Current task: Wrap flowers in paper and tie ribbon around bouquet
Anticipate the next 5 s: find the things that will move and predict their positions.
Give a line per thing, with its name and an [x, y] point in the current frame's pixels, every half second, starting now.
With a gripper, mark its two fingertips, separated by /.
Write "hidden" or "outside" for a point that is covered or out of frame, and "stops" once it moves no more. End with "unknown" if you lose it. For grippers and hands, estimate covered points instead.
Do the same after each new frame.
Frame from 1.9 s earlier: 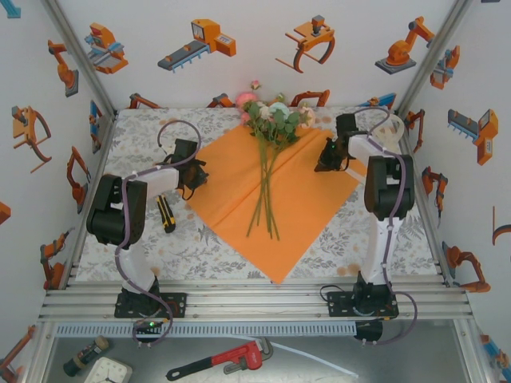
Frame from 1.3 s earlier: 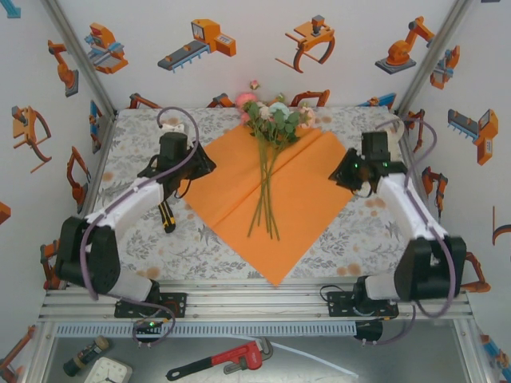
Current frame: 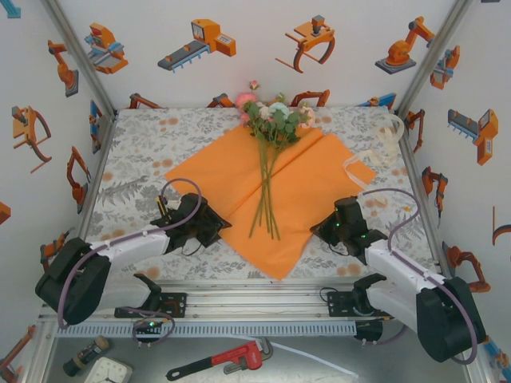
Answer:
orange wrapping paper: [272, 189] [274, 189] [278, 189] [278, 186] [279, 185] [281, 189] [279, 203] [278, 202] [277, 201] stops
bunch of artificial flowers: [271, 140] [272, 140] [273, 140] [274, 140] [275, 140] [275, 143] [276, 154] stops
robot's left gripper: [209, 225]/[218, 215] [217, 221]/[217, 221] [225, 215]/[225, 215] [224, 207]/[224, 207] [225, 208]/[225, 208] [212, 187]/[225, 177] [246, 200]/[260, 203] [240, 204]/[255, 207] [235, 214]/[252, 228] [255, 220]/[255, 220] [247, 219]/[247, 219]
robot's right gripper: [324, 222]/[324, 222] [320, 210]/[329, 218] [296, 220]/[311, 211] [278, 257]/[283, 235] [272, 258]/[275, 245] [275, 256]/[275, 256] [278, 264]/[278, 264] [274, 236]/[274, 236] [269, 226]/[269, 226] [267, 226]/[276, 204] [287, 235]/[302, 229]

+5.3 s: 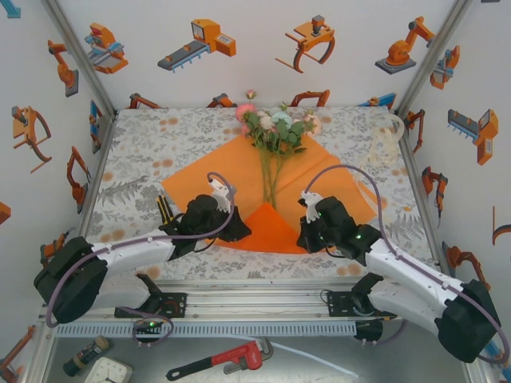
orange wrapping paper: [274, 199] [277, 197] [280, 194] [282, 192] stops
robot's left gripper: [244, 215]/[249, 217] [245, 225]/[258, 230] [257, 244]/[257, 244] [249, 221]/[256, 223] [239, 220]/[251, 223] [234, 215]/[247, 219] [259, 209]/[271, 216] [269, 217]/[280, 223] [263, 213]/[274, 217] [257, 208]/[270, 212] [263, 218]/[275, 223]
robot's right gripper: [298, 231]/[298, 231] [310, 219]/[310, 219] [316, 224]/[316, 224] [325, 213]/[325, 213] [320, 208]/[331, 209] [327, 194]/[341, 197] [316, 219]/[328, 223] [315, 213]/[328, 217] [317, 216]/[328, 221] [342, 220]/[353, 226] [314, 212]/[327, 215]

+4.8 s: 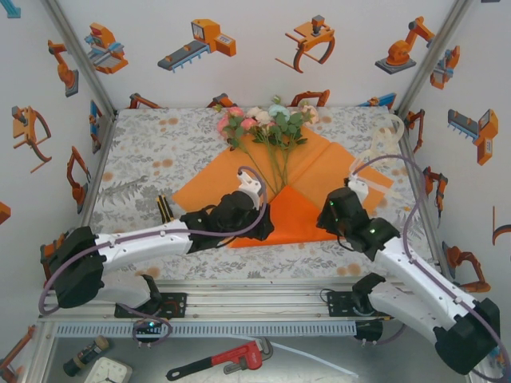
orange wrapping paper: [283, 190] [283, 190] [283, 190] [283, 190] [283, 190] [283, 190] [285, 189] [290, 187] [291, 187] stops
robot's left gripper: [259, 207]/[272, 212] [248, 223]/[260, 226] [224, 214]/[239, 213] [176, 220]/[188, 211] [178, 222]/[190, 209] [175, 198]/[184, 189] [191, 180]/[194, 177] [208, 160]/[208, 160] [207, 166]/[207, 166] [212, 163]/[212, 163] [215, 161]/[215, 161]
robot's right gripper: [328, 207]/[341, 212] [319, 215]/[332, 219] [301, 201]/[315, 203] [286, 204]/[300, 201] [284, 203]/[298, 200] [284, 204]/[298, 200] [283, 203]/[297, 200] [275, 202]/[290, 199] [269, 220]/[283, 214] [266, 219]/[281, 213] [260, 209]/[274, 205]

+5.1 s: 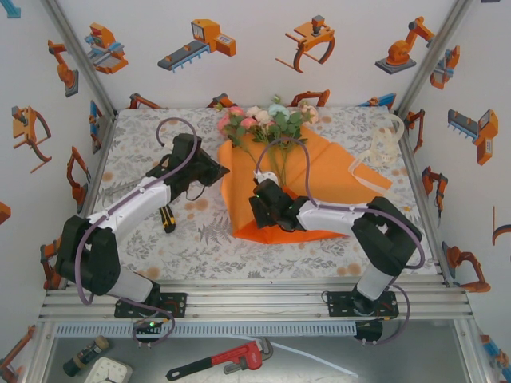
orange wrapping paper: [295, 186] [303, 184] [307, 184] stops
robot's left gripper: [215, 161]/[215, 161] [225, 150]/[225, 150] [243, 145]/[243, 145] [257, 148]/[264, 139] [213, 134]/[230, 125] [242, 168]/[254, 165] [247, 166]/[258, 163] [232, 160]/[242, 155] [224, 142]/[229, 139] [205, 136]/[210, 133] [248, 158]/[252, 156]
robot's right gripper: [258, 208]/[273, 204] [268, 202]/[283, 199] [259, 217]/[278, 215] [267, 214]/[272, 214] [278, 212]/[288, 212] [286, 215]/[298, 217] [278, 199]/[291, 199] [280, 216]/[293, 214] [279, 212]/[292, 210] [271, 207]/[285, 206] [267, 208]/[280, 206]

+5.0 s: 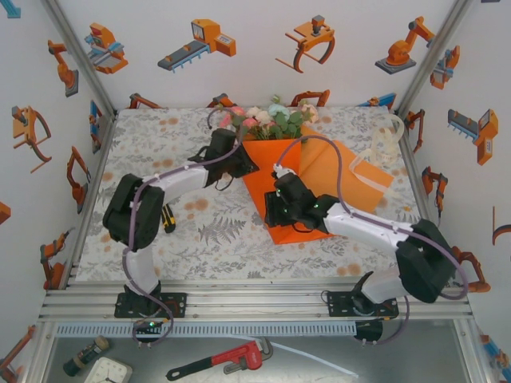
robot's left gripper: [248, 157]/[252, 155] [251, 159]/[254, 158] [242, 157]/[245, 155] [240, 150]/[243, 149] [226, 139]/[228, 138] [210, 132]/[213, 130] [254, 170]/[257, 169] [258, 176]/[261, 175] [247, 168]/[250, 167] [223, 139]/[225, 138] [224, 132]/[228, 130]
robot's right gripper: [267, 208]/[280, 206] [278, 225]/[285, 224] [282, 228]/[288, 227] [279, 215]/[279, 215] [279, 221]/[279, 221] [281, 220]/[281, 220] [288, 213]/[288, 213] [280, 212]/[280, 212] [273, 222]/[273, 222] [275, 223]/[275, 223] [288, 208]/[288, 208]

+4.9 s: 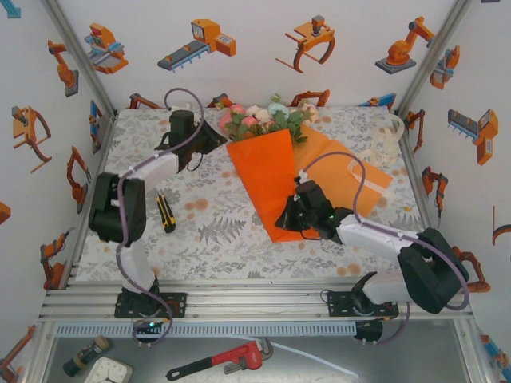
orange wrapping paper: [306, 182] [306, 182] [306, 182] [305, 181] [306, 182] [293, 187] [288, 187] [280, 179] [278, 179] [281, 183] [287, 188]
cream ribbon: [380, 151] [380, 151] [380, 151] [380, 151] [380, 151] [379, 152] [379, 152] [377, 145] [378, 141] stops
robot's left gripper: [216, 131]/[219, 129] [265, 189]/[269, 189] [274, 218]/[278, 219] [282, 202]/[288, 203] [290, 201]/[294, 201] [266, 205]/[270, 204] [265, 205]/[269, 204] [266, 205]/[269, 204] [268, 203]/[272, 202] stops
robot's right gripper: [282, 212]/[282, 212] [298, 220]/[298, 220] [320, 194]/[330, 201] [352, 209]/[368, 225] [359, 204]/[368, 216] [349, 204]/[357, 218] [358, 205]/[359, 208] [322, 160]/[322, 160] [317, 167]/[320, 170] [317, 179]/[330, 187] [334, 199]/[350, 209]

